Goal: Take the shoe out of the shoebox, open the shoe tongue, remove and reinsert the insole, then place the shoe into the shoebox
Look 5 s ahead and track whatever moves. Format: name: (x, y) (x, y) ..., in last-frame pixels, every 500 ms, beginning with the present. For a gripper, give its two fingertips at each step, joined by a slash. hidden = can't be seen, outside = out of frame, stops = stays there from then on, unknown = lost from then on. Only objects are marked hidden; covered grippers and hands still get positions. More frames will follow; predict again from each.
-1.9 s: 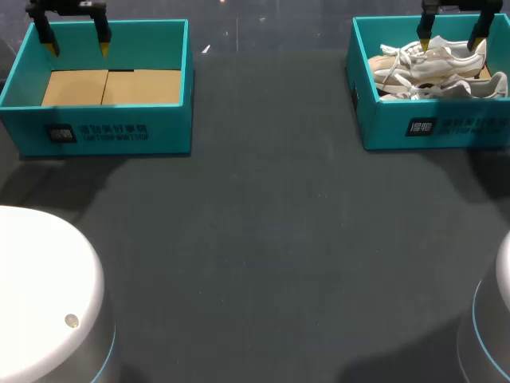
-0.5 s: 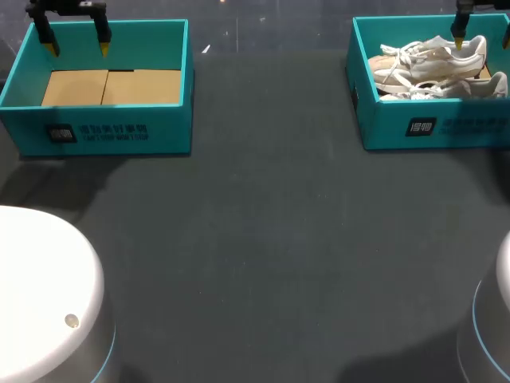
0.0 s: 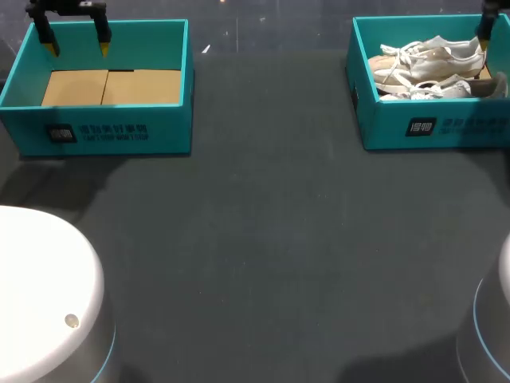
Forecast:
white sneaker: (443, 95) (443, 95) (443, 95) (443, 95) (443, 94) (443, 93) (442, 92) (443, 85) (447, 65) (455, 41) (457, 18)
robot's right gripper: (483, 51)/outside (491, 58)/outside (489, 69)/outside (489, 83)/outside (485, 93)/outside (482, 103)/outside (494, 103)/(501, 103) (501, 93)/(506, 93) outside outside outside

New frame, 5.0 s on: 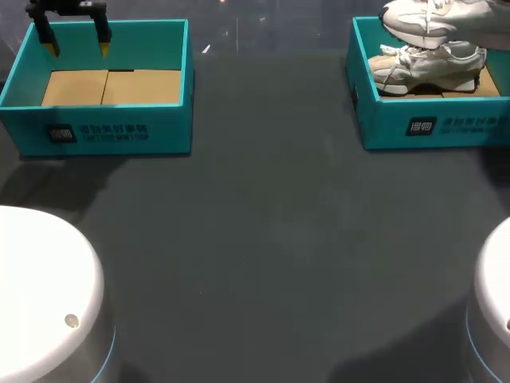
white sneaker: (457, 18) (427, 34) (367, 77) (339, 102) (332, 117) (294, 177) (283, 204) (275, 229) (274, 242) (277, 252) (277, 254)
robot's right gripper: outside (508, 35)/outside (453, 81)/(461, 80) (425, 107)/(433, 106) (425, 118)/(433, 117) (378, 180)/(385, 180) (372, 196)/(379, 195) (353, 220)/(360, 219) (351, 235)/(357, 234) (355, 245)/(361, 244) (353, 248)/(360, 248)

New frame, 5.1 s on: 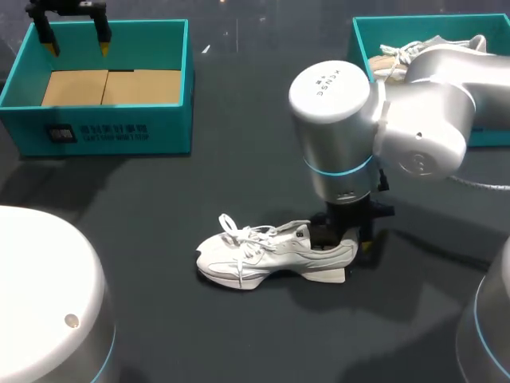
robot's right gripper: (353, 248)/(359, 248) (333, 241)/(370, 236) (336, 215)/(379, 202) (378, 219)/(409, 198) (413, 228)/(415, 203) (441, 238)/(429, 205) (441, 246)/(432, 209) (433, 257)/(426, 220) (419, 261)/(413, 223) (407, 264)/(405, 226) (381, 272)/(384, 235)

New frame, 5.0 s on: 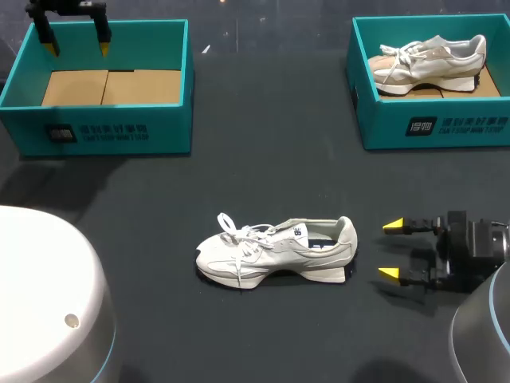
robot's left gripper: (61, 54)/(103, 54) (61, 54)/(103, 54) (61, 54)/(103, 54) (61, 54)/(103, 54) (61, 54)/(103, 54) (61, 54)/(103, 54) (61, 54)/(103, 54) (61, 54)/(103, 54) (61, 54)/(103, 54) (91, 63)/(135, 63) (137, 93)/(184, 95)
robot's right gripper: (381, 272)/(384, 235) (364, 273)/(367, 236) (349, 273)/(351, 237) (338, 272)/(339, 236) (328, 273)/(328, 237) (323, 271)/(322, 238) (327, 264)/(325, 232) stops

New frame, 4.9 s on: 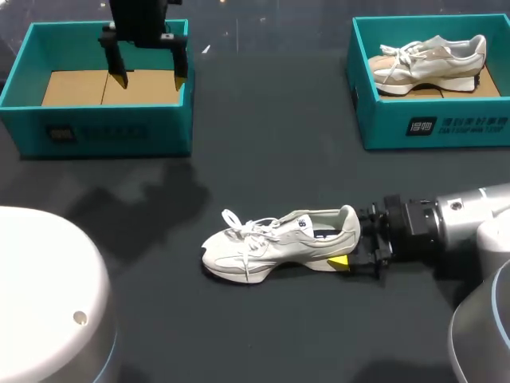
robot's left gripper: (130, 86)/(176, 88) (156, 106)/(204, 108) (157, 106)/(204, 108) (202, 148)/(250, 154) (238, 189)/(287, 195) (248, 195)/(296, 199) (268, 211)/(313, 212) (270, 220)/(312, 224) (266, 224)/(305, 234) (271, 226)/(299, 235) (284, 225)/(286, 226)

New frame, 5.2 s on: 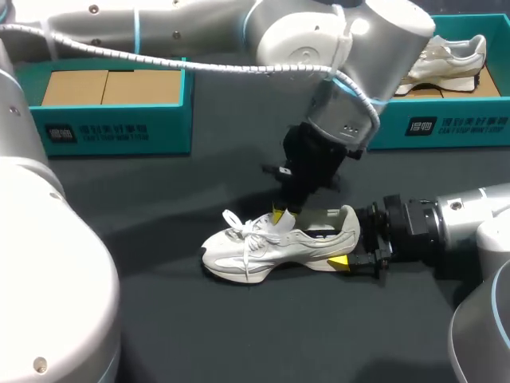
robot's left gripper: (278, 221)/(280, 222) (242, 224)/(243, 224) (211, 239)/(240, 239) (186, 246)/(231, 247) (207, 212)/(253, 213) (255, 163)/(284, 169) (287, 157)/(287, 158) (298, 171)/(298, 171) (307, 196)/(307, 196) (306, 207)/(306, 207) (310, 214)/(310, 214)

